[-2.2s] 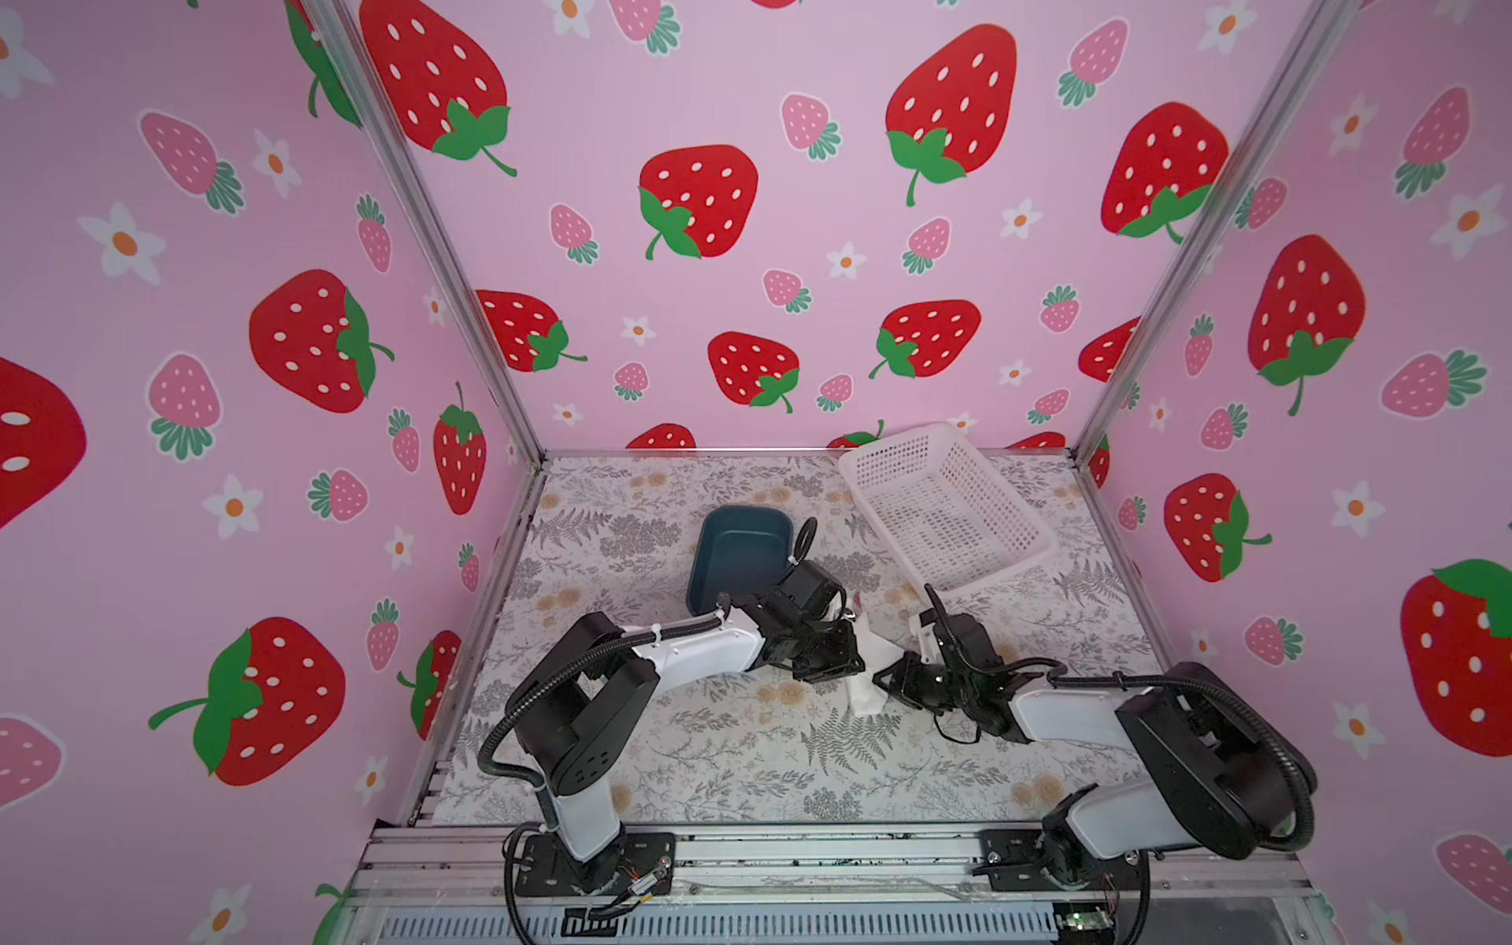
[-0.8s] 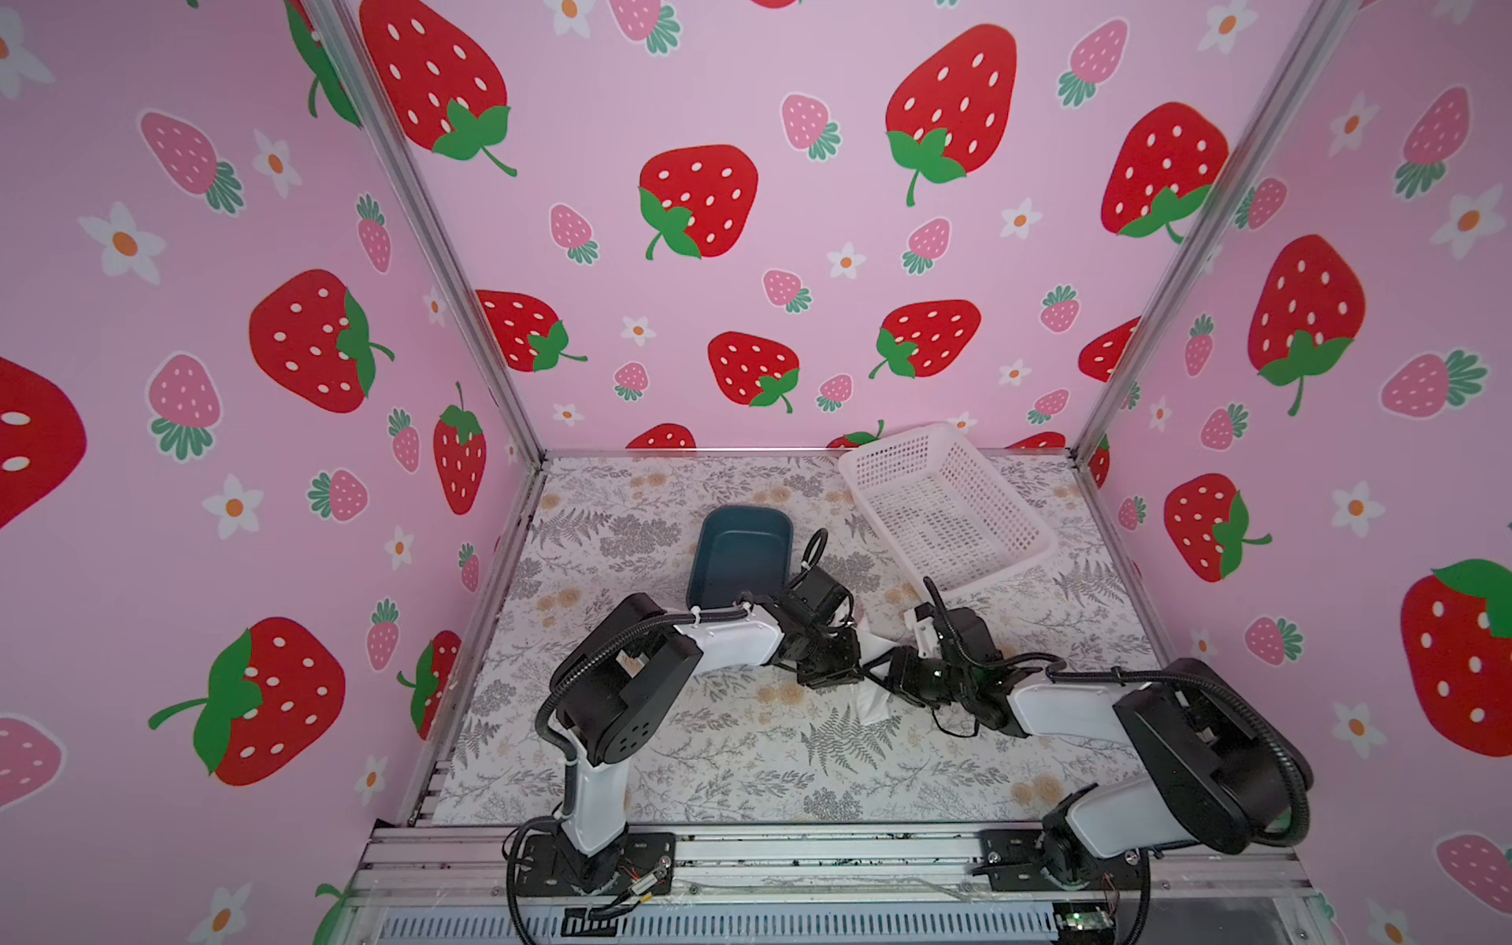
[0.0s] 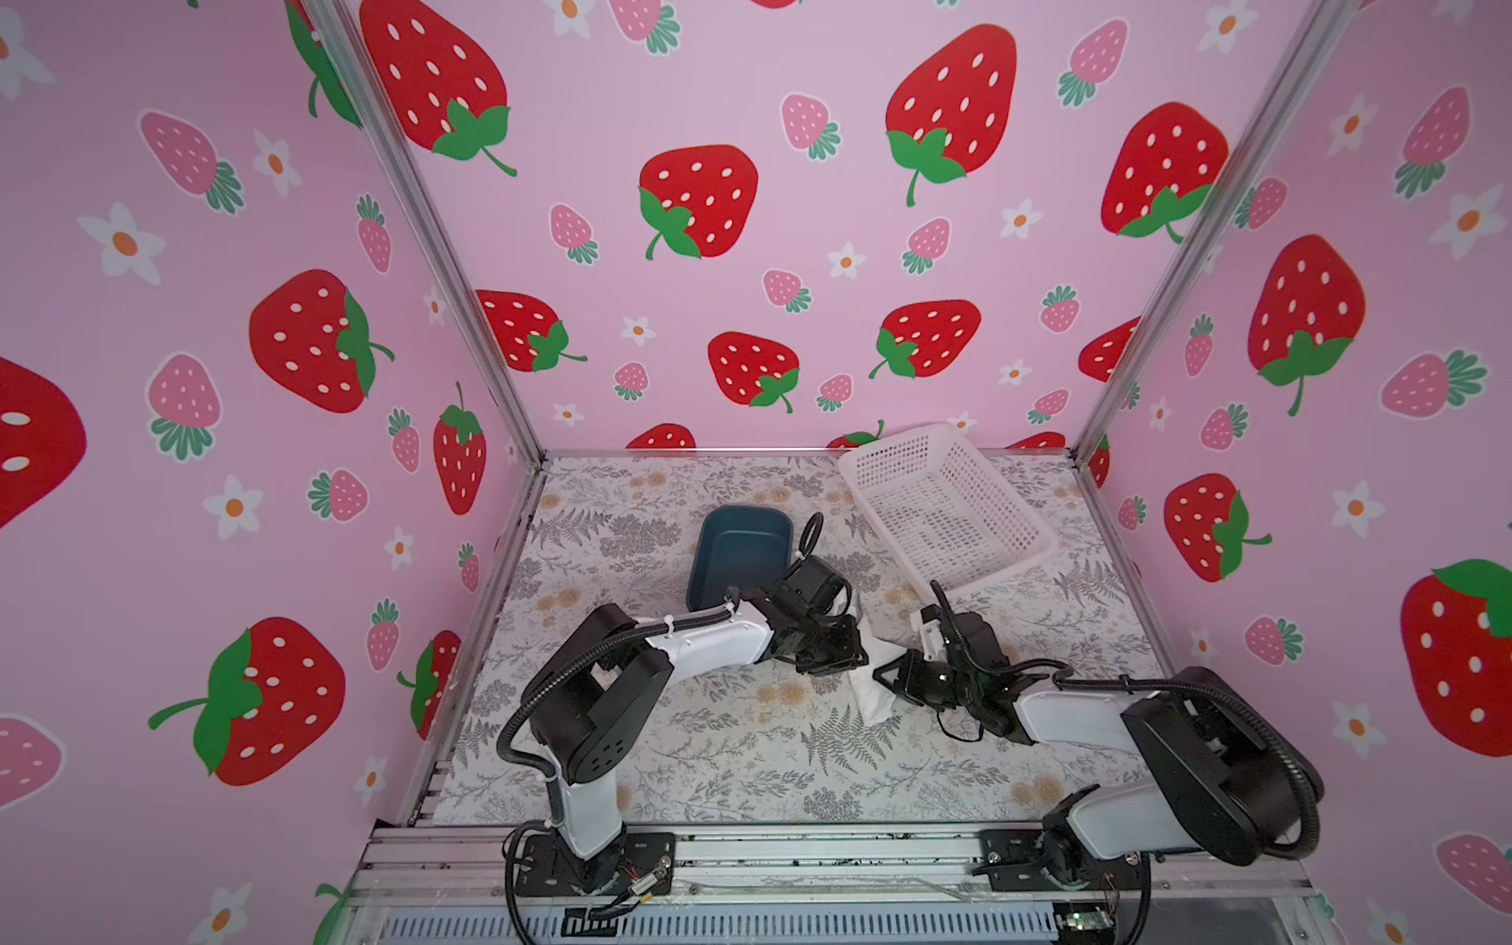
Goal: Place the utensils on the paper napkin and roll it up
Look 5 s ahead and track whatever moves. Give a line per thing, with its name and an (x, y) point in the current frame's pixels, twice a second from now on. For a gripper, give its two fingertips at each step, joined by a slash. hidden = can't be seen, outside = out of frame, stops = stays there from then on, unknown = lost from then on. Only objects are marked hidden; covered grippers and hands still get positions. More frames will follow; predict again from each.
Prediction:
white napkin roll with utensils: (874, 669) (880, 662) (884, 664) (886, 645) (880, 615) (873, 586) (872, 579) (871, 568) stops
robot's left gripper: (857, 664)/(867, 661) (829, 656)/(846, 652) (810, 658)/(833, 652) (811, 644)/(838, 633) (805, 598)/(830, 590) (816, 590)/(838, 584) (838, 574)/(855, 569) (852, 560)/(864, 554) (868, 554)/(875, 550) stops
robot's right gripper: (872, 671)/(873, 672) (880, 663)/(880, 663) (881, 666)/(882, 667) (882, 655)/(883, 655) (880, 620)/(880, 619) (876, 604)/(876, 604) (874, 599)/(874, 599) (876, 589)/(876, 588) stops

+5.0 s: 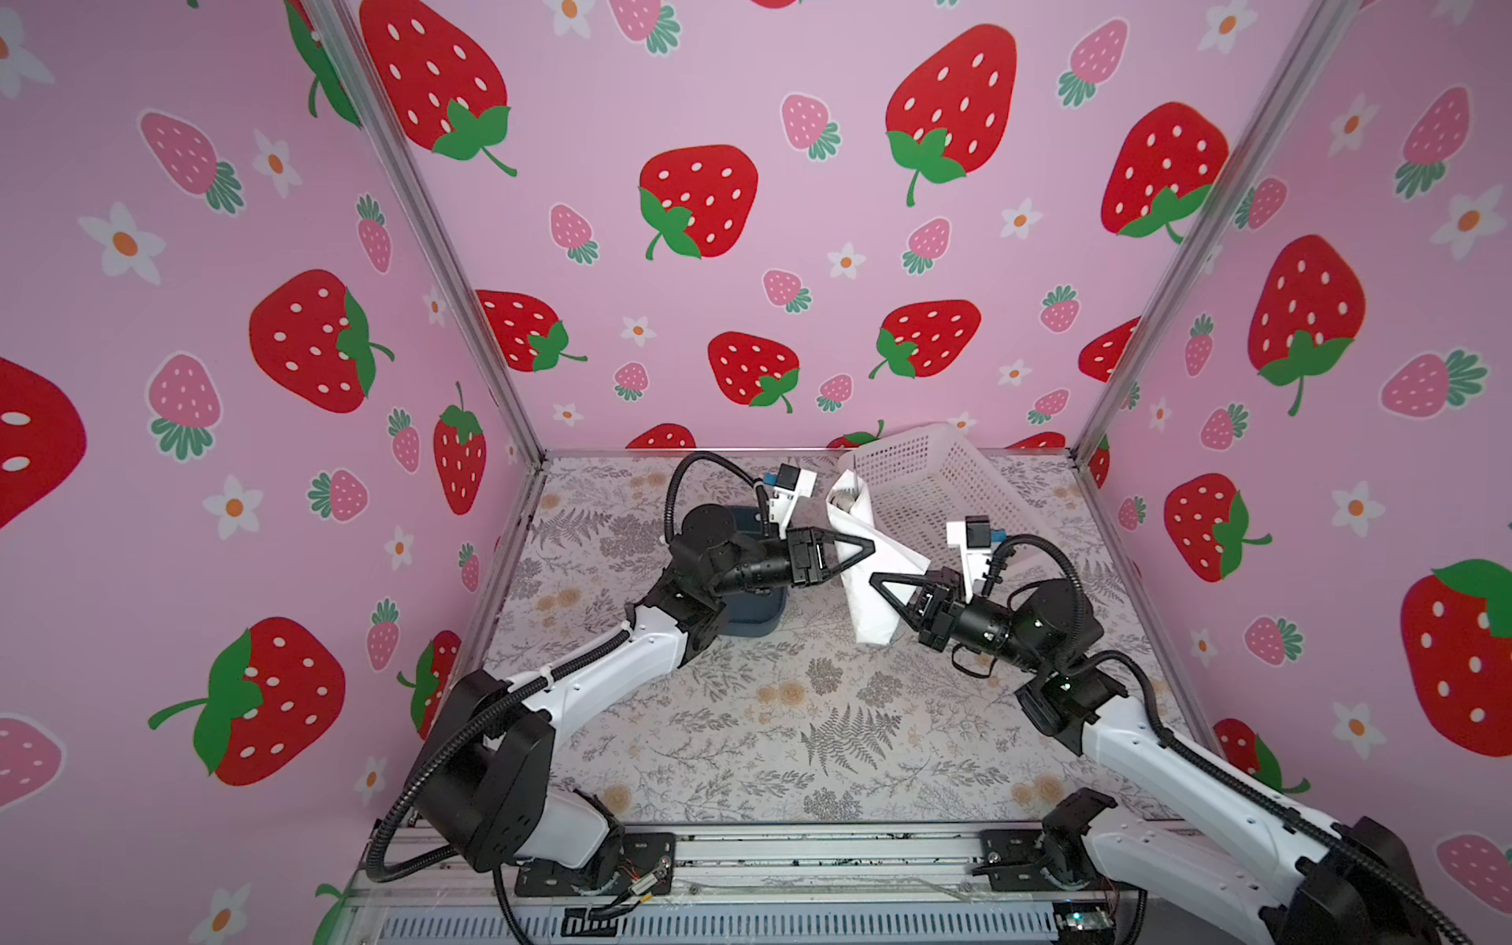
robot's right gripper: (877, 583)/(877, 583) (878, 582)/(878, 581) (878, 581)/(879, 578) (885, 578)/(887, 572) (902, 562)/(903, 560) (935, 550)/(941, 547) (885, 556)/(886, 555) (877, 533)/(879, 533) (898, 538)/(903, 537) (883, 559)/(892, 557) (875, 569)/(883, 567)

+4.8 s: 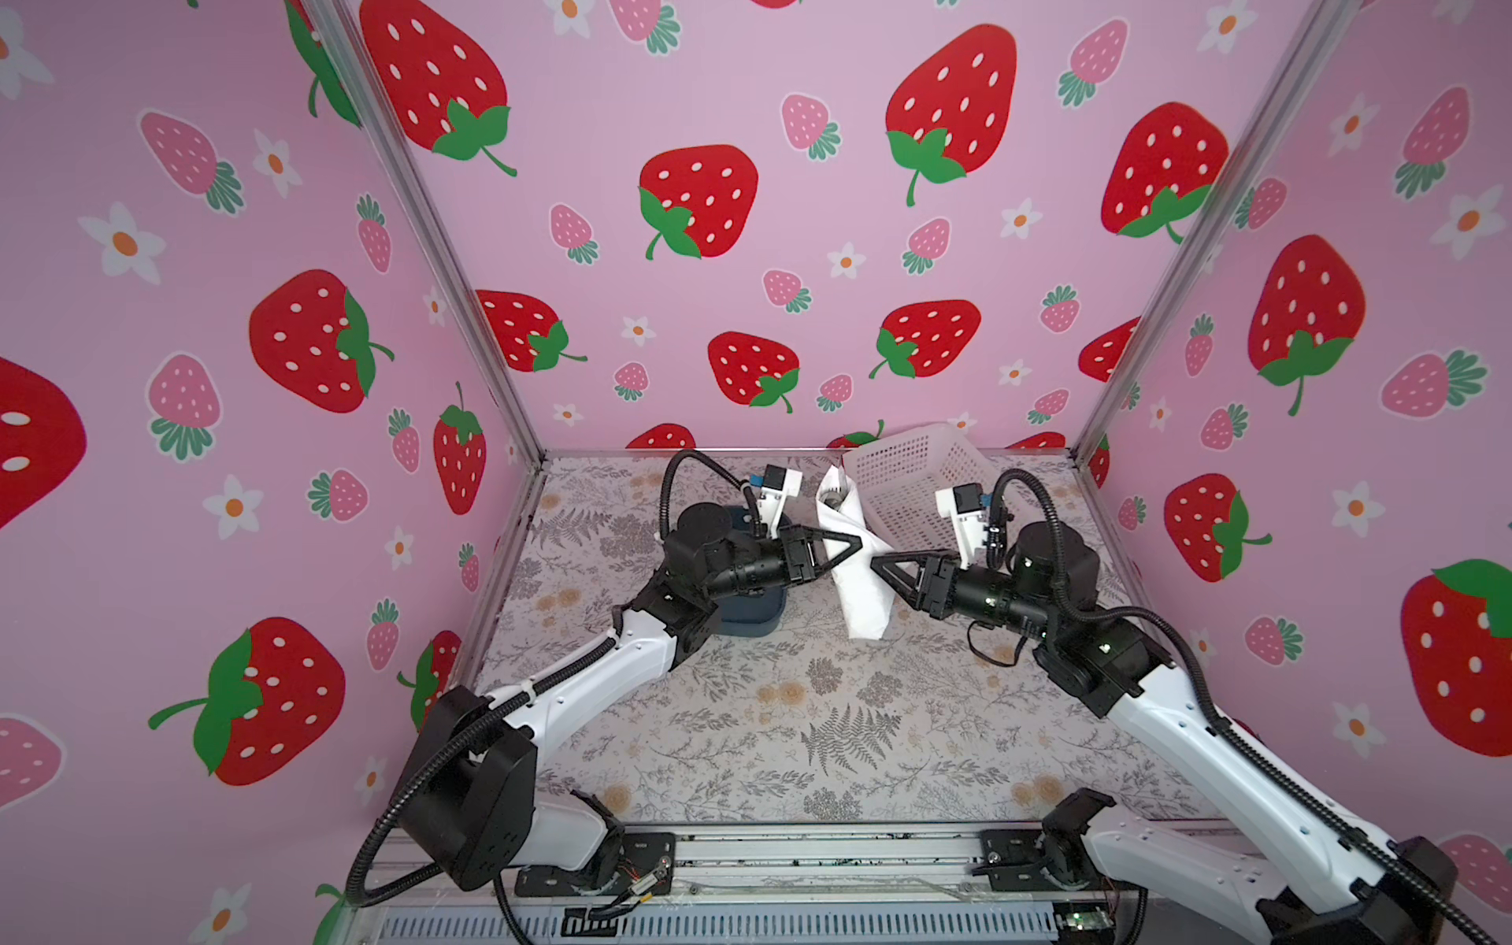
robot's right gripper: (876, 567)/(885, 565) (874, 562)/(878, 561) (873, 542)/(878, 543) (887, 549)/(890, 548) (873, 534)/(874, 534) (887, 531)/(892, 531) (880, 558)/(888, 557) (870, 562)/(879, 561) (858, 576)/(867, 573) (849, 583)/(855, 579) (848, 584)/(851, 582)

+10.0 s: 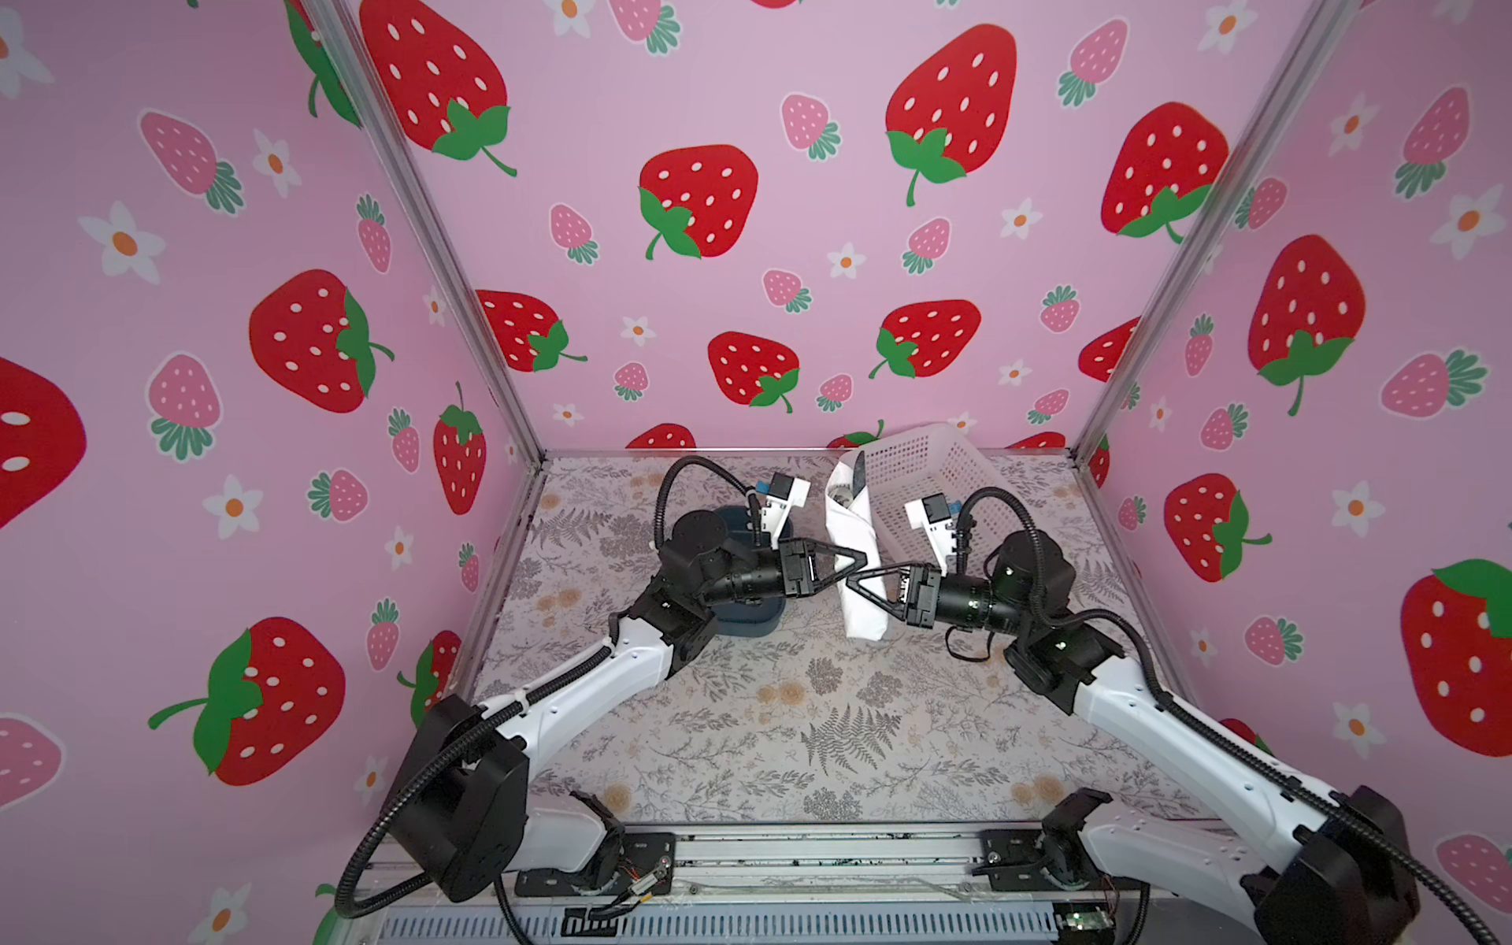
white napkin roll with utensils: (855, 550) (855, 550) (854, 552) (834, 546) (807, 537) (786, 534) (790, 535) (804, 541) (815, 546) (822, 549) (829, 553)
white plastic basket: (945, 508) (945, 508) (945, 508) (945, 508) (945, 508) (945, 508) (945, 508) (945, 508) (936, 510) (922, 512) (907, 515)
robot's left gripper: (862, 559)/(864, 558) (861, 558)/(863, 558) (859, 561)/(861, 560) (848, 555)/(849, 554) (812, 542)/(814, 541) (789, 538)/(790, 537) (791, 540)/(793, 539) (811, 543)/(813, 542) (829, 556)/(831, 555) stops
robot's right gripper: (851, 588)/(851, 588) (851, 589)/(851, 588) (858, 587)/(860, 585) (878, 576)/(880, 573) (888, 571)/(891, 570) (897, 568)/(906, 570) (1017, 515)/(1037, 528) (1035, 493)/(1060, 510) (1018, 494)/(1042, 510) (991, 521)/(1003, 526) (976, 549)/(987, 553)

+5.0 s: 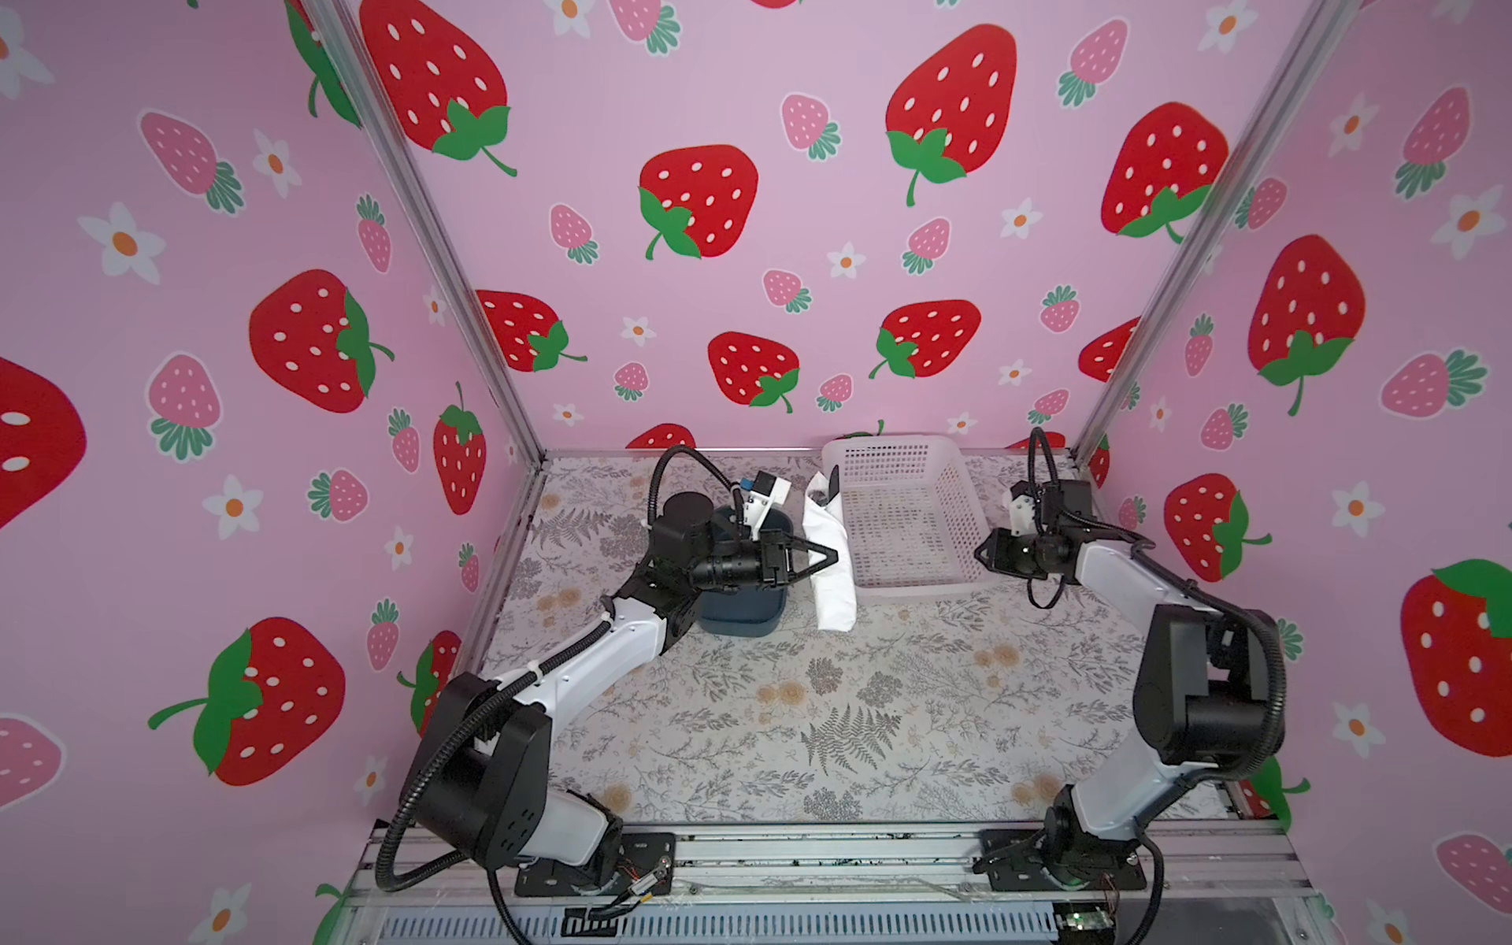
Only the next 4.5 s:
white napkin roll with utensils: (829, 553) (838, 557) (861, 569) (888, 567) (900, 573) (908, 579) (912, 576) (917, 568) (917, 579) (913, 588)
white plastic basket: (907, 515) (891, 537) (878, 562) stops
robot's left gripper: (835, 557)/(836, 556) (835, 559)/(837, 558) (867, 573)/(868, 572) (898, 570)/(900, 569) (906, 572)/(908, 571) (914, 581)/(916, 580) (914, 589)/(916, 588) (927, 567)/(929, 566) (919, 589)/(921, 589) (916, 595)/(922, 593)
robot's right gripper: (976, 549)/(987, 553) (962, 560)/(969, 562) (946, 619)/(955, 621) (944, 615)/(964, 622) (959, 602)/(984, 612) (960, 605)/(985, 616) (959, 611)/(988, 624) (946, 608)/(969, 619) stops

